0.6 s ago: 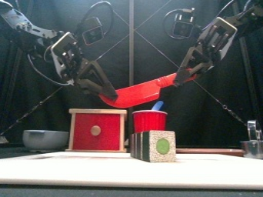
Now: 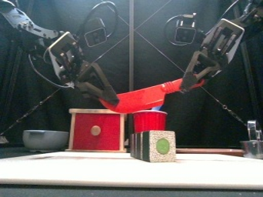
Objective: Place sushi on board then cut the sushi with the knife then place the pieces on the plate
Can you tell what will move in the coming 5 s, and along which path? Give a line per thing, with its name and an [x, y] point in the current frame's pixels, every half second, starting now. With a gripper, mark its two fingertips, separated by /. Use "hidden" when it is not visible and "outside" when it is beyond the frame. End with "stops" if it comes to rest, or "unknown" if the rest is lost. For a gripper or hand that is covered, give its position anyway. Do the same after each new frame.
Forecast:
red plastic knife: [148, 97] [150, 106] [151, 115] [152, 120] [153, 130] [154, 138] [154, 126] [155, 109] [156, 114] [156, 117] [157, 117]
robot's left gripper: [106, 103]/[105, 100] [107, 116]/[106, 113] [106, 118]/[105, 115] [107, 122]/[105, 120] [106, 132]/[105, 131] [106, 137]/[105, 136] [107, 137]/[106, 137] [112, 108]/[111, 106] [107, 114]/[105, 111] [109, 118]/[106, 116] [110, 116]/[108, 114]
robot's right gripper: [182, 84]/[181, 85] [187, 101]/[186, 102] [186, 103]/[185, 105] [187, 109]/[186, 110] [190, 124]/[189, 125] [190, 136]/[190, 137] [186, 136]/[186, 137] [184, 106]/[183, 108] [192, 106]/[191, 108] [193, 108]/[192, 110] [192, 108]/[191, 110]

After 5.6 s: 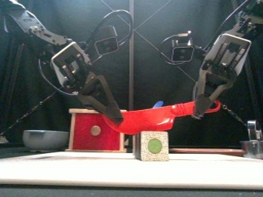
red plastic knife: [157, 118] [156, 127] [157, 132] [157, 137] [159, 125] [162, 113] [162, 115] [163, 128] [164, 123] [166, 101] [167, 79]
robot's left gripper: [110, 118]/[107, 116] [108, 125]/[106, 124] [105, 135]/[103, 134] [102, 134]/[99, 133] [110, 104]/[107, 101] [107, 109]/[103, 105] [105, 114]/[102, 111] [104, 125]/[100, 122] [96, 141]/[92, 138] [95, 135]/[91, 132] [114, 86]/[110, 81]
robot's right gripper: [193, 110]/[192, 112] [195, 120]/[194, 121] [197, 133]/[197, 134] [200, 132]/[199, 133] [196, 102]/[196, 103] [208, 105]/[206, 107] [210, 111]/[209, 112] [214, 122]/[213, 124] [218, 131]/[217, 133] [222, 127]/[220, 129] [210, 79]/[209, 81]

